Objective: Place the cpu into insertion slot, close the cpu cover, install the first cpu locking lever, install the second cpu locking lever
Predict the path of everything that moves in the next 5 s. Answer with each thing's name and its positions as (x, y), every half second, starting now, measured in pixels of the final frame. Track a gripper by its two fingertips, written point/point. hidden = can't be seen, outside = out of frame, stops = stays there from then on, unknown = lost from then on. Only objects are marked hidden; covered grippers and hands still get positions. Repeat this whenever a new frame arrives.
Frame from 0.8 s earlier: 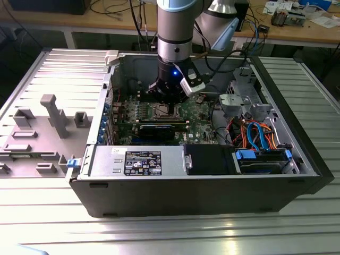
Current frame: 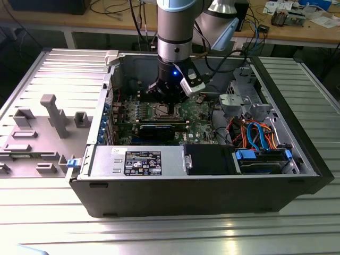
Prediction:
gripper: (171, 113)/(171, 113) (169, 114)/(169, 114) (167, 114)/(167, 114) (162, 116)/(162, 116) (159, 118)/(159, 118) (159, 119)/(158, 119) (156, 119)/(156, 119) stops

